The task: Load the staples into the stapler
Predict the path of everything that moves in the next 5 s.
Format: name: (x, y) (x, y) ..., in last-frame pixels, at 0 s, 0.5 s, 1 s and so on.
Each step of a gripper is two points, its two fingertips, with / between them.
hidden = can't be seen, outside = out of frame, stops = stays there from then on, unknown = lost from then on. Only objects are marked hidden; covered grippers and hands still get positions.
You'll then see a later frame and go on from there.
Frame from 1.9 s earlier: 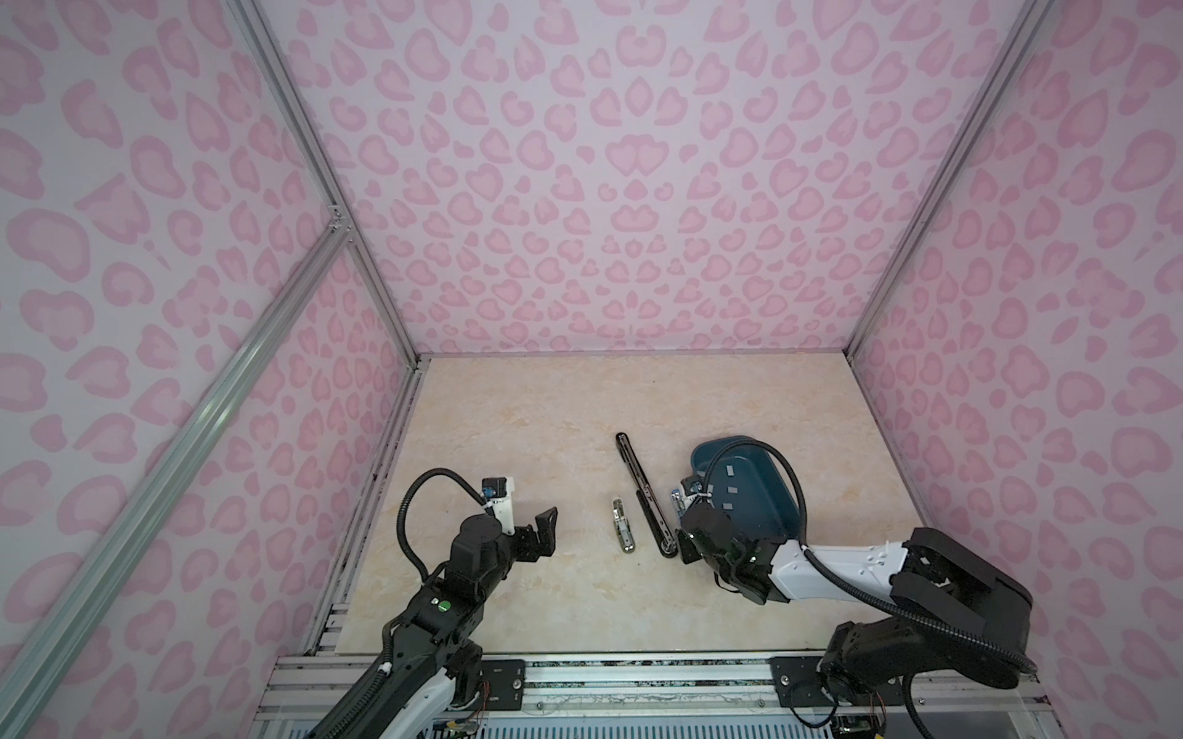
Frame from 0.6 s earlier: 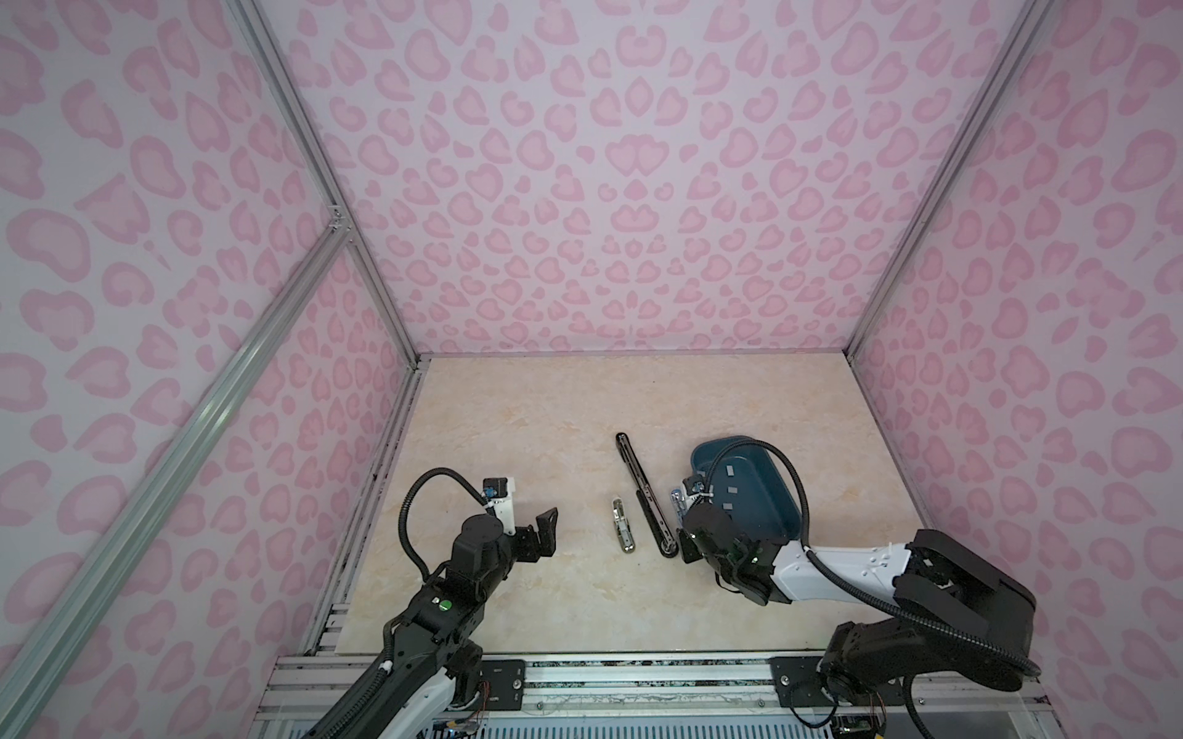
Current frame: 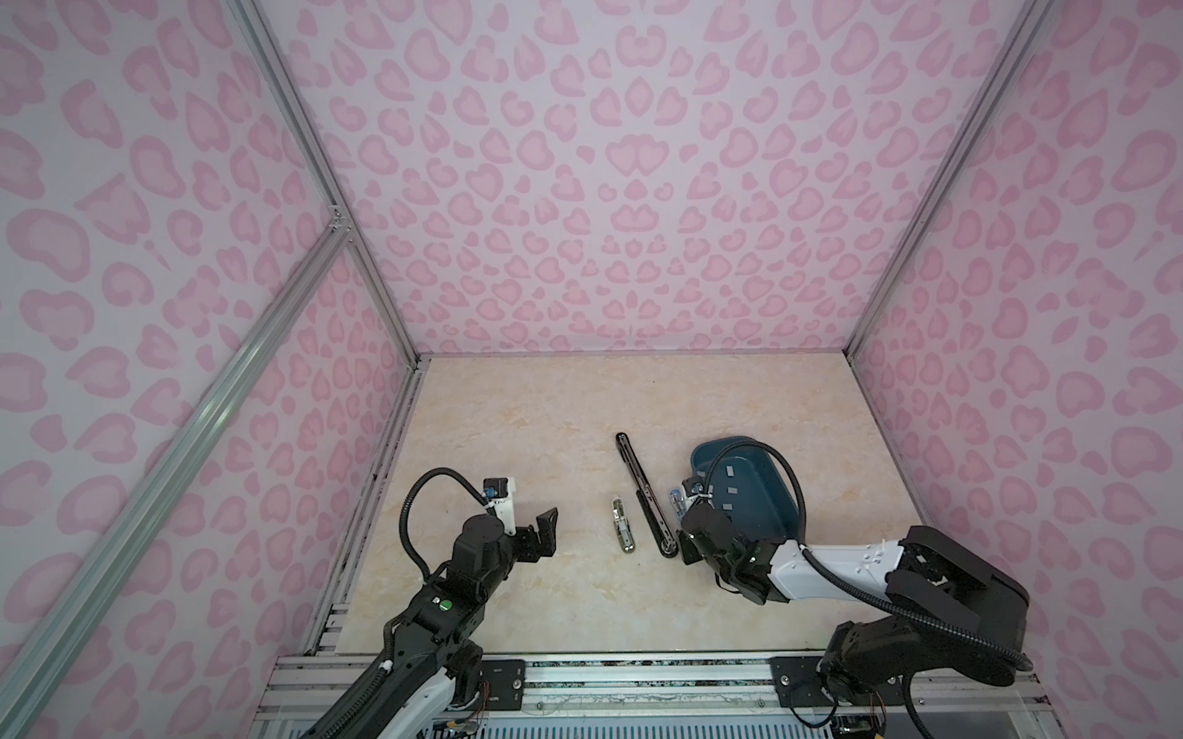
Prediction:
robot's right gripper: (685, 520)/(688, 519) (685, 522)/(688, 521) (687, 527)/(690, 526) (683, 530)/(695, 526) (689, 498)/(703, 495) (768, 480)/(779, 483) (741, 477)/(755, 479) (741, 477)/(752, 479) (743, 478)/(749, 478) (742, 479)/(745, 479) (733, 469)/(736, 469)

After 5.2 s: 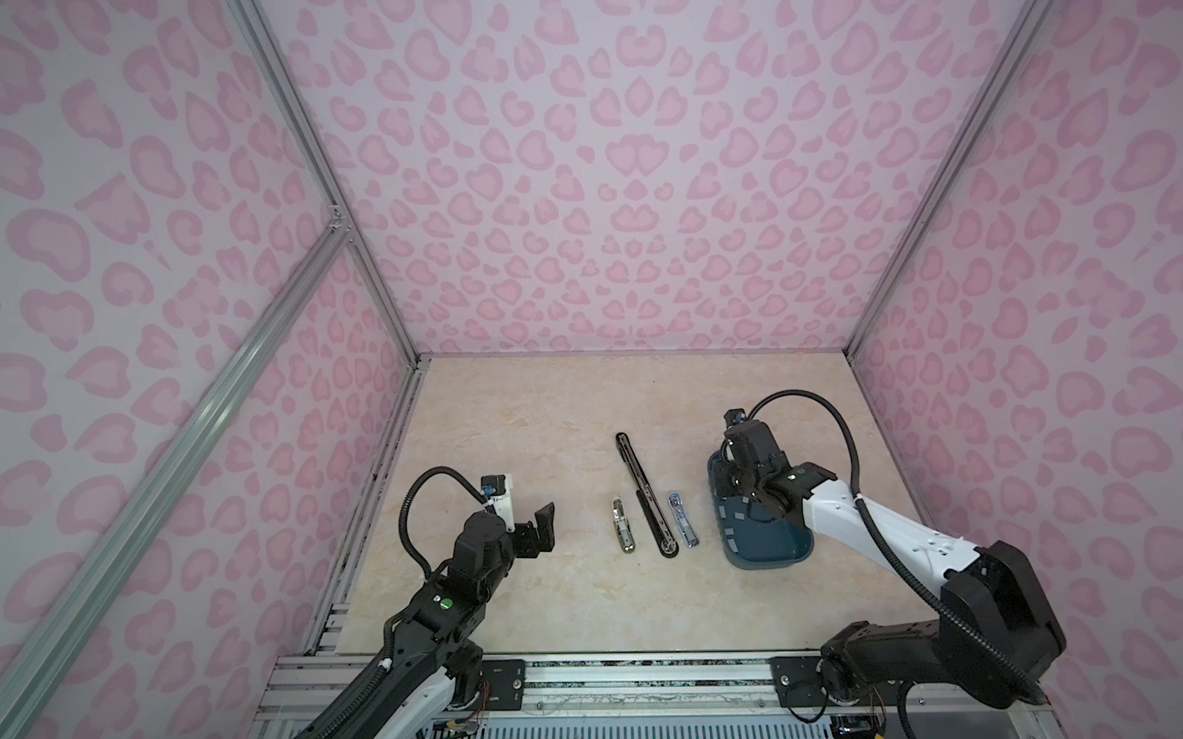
robot's right gripper: (721, 468)/(724, 467) (679, 493)/(683, 492) (667, 506)/(670, 506) (661, 513)/(664, 512) stops

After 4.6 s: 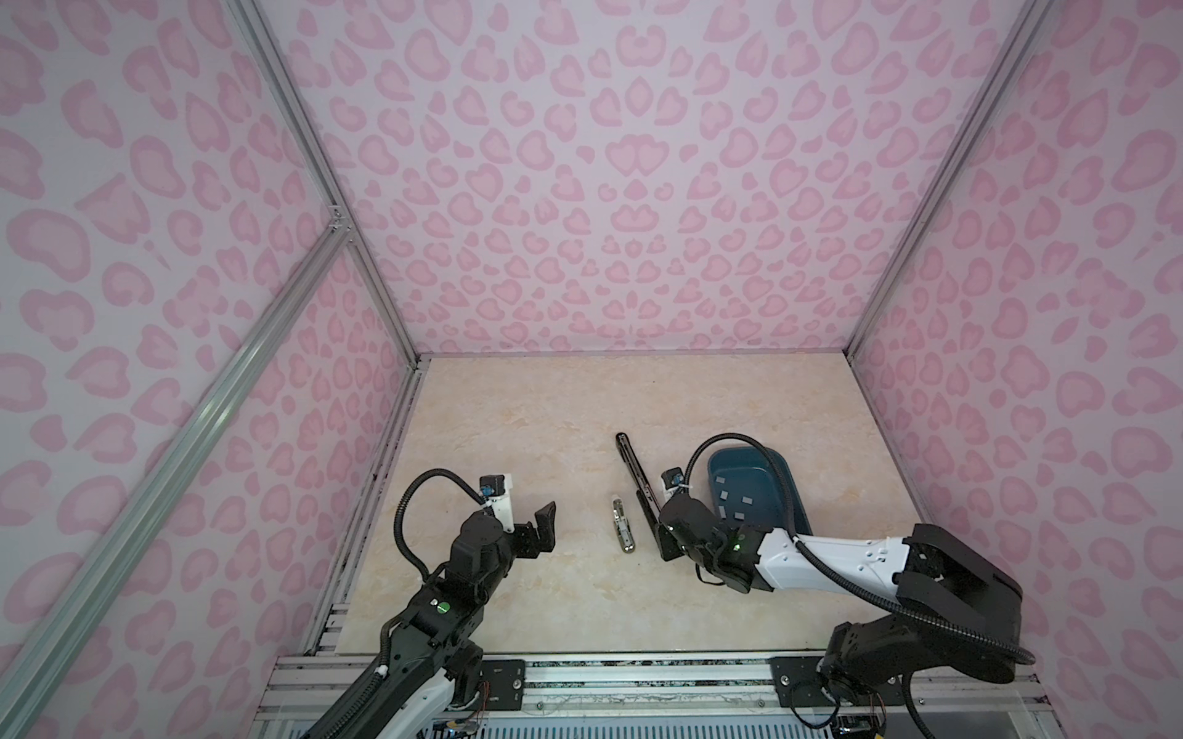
robot's right gripper: (661, 520)/(664, 519) (662, 522)/(666, 521) (663, 527)/(666, 526) (664, 531)/(667, 529) (663, 532)/(672, 529) (687, 479)/(698, 477) (749, 484)/(764, 484) (746, 497)/(758, 498) (747, 504)/(761, 504) (745, 502)/(758, 503) (737, 490)/(752, 491)

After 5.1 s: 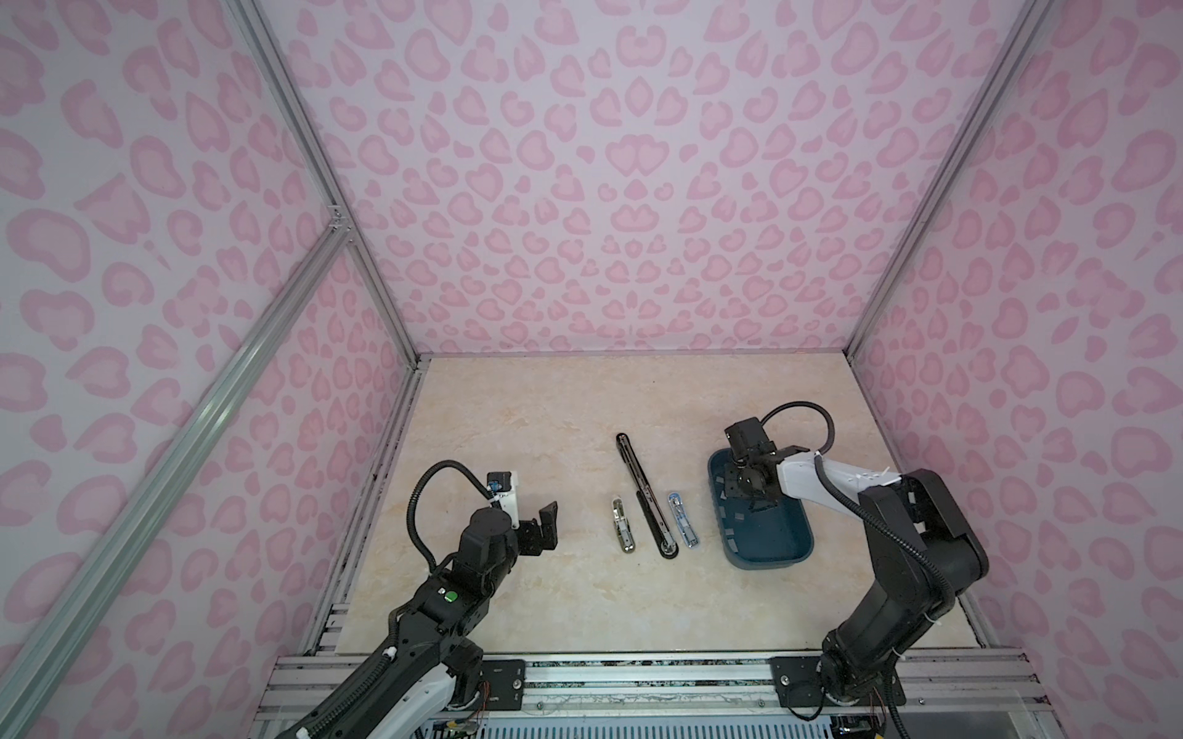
robot's right gripper: (734, 486)/(749, 487) (732, 481)/(743, 481) (726, 485)/(740, 485) (727, 486)/(739, 486) (726, 480)/(736, 480) (725, 478)/(733, 478) (726, 477)/(731, 477) (735, 470)/(739, 470) (691, 479)/(695, 479) (627, 499)/(630, 498) (626, 512)/(630, 512)

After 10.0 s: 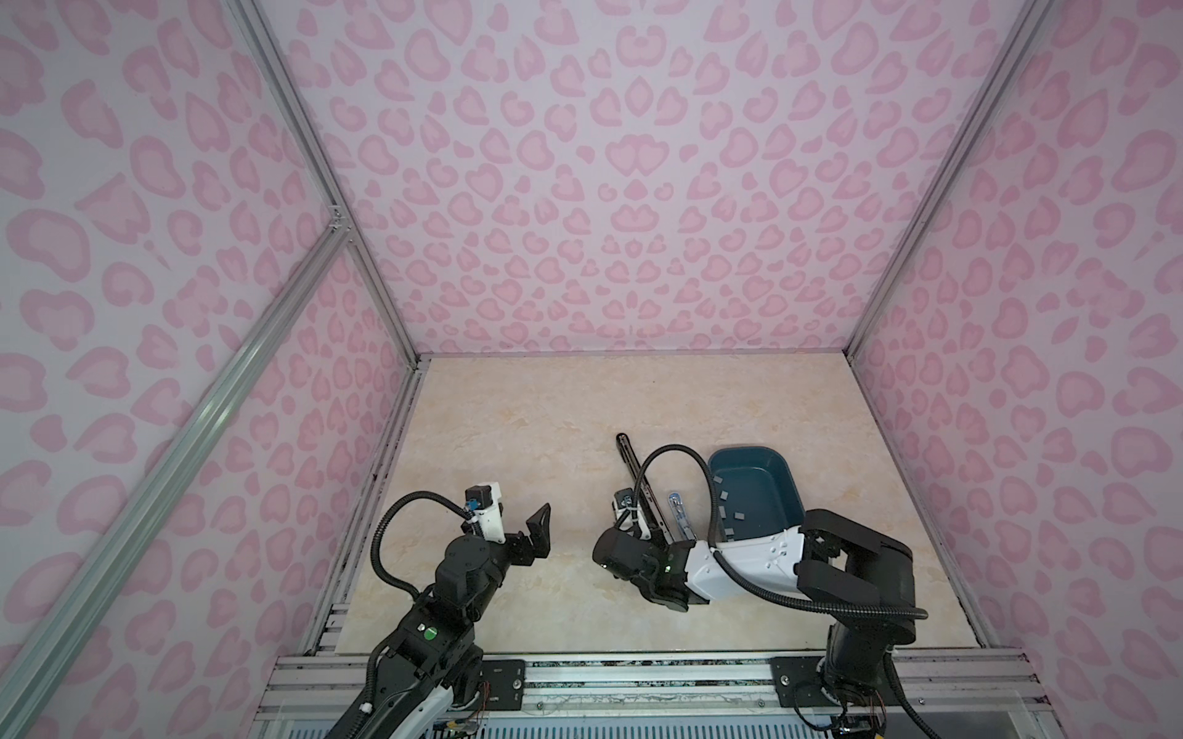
robot's left gripper: (503, 505)/(548, 506) (503, 505)/(548, 506) (503, 505)/(548, 506) (504, 505)/(548, 506) (504, 505)/(548, 507) (504, 505)/(549, 507) (504, 505)/(549, 507) (504, 505)/(549, 507) (505, 505)/(550, 506) (545, 499)/(584, 502) (544, 491)/(584, 497)
robot's right gripper: (623, 532)/(626, 531) (622, 536)/(625, 535) (621, 539)/(630, 537) (623, 532)/(634, 529) (626, 533)/(632, 532) (626, 534)/(632, 532) (627, 535)/(633, 533) (625, 538)/(631, 537) (624, 538)/(637, 534) (619, 554)/(634, 547) (606, 551)/(616, 545)

